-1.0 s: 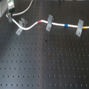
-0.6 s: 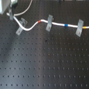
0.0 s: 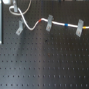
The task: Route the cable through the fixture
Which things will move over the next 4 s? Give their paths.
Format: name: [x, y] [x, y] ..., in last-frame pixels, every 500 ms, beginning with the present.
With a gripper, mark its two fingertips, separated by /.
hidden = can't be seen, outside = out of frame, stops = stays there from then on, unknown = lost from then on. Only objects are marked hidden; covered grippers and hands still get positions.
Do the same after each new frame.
white cable with colored bands: [33, 29] [34, 30] [34, 30] [35, 25] [36, 21] [36, 20] [35, 23] [36, 23] [35, 23]
robot gripper: [16, 12]/[17, 10] [18, 14]/[19, 12] [19, 16]/[20, 14] [18, 18]/[20, 16] [18, 21]/[19, 19] [17, 22]/[18, 20] [15, 22]/[16, 19] [16, 22]/[17, 20] [16, 22]/[18, 20]

